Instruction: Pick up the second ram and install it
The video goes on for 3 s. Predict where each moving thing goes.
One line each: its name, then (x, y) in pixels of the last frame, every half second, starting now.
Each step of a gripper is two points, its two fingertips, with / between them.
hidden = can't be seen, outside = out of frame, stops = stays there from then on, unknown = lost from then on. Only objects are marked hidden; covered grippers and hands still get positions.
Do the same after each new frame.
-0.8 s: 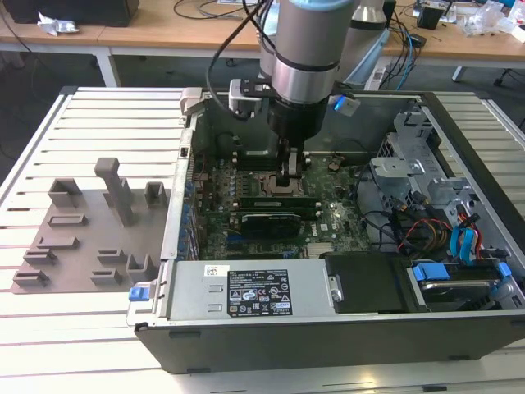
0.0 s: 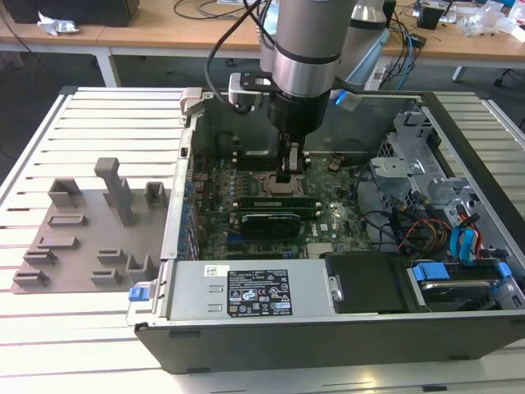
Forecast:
gripper: (282, 179)/(282, 179) (303, 185)/(303, 185) (307, 196)/(307, 197) (307, 194)/(307, 194) (289, 194)/(289, 194) (263, 195)/(263, 195) (258, 198)/(258, 198)

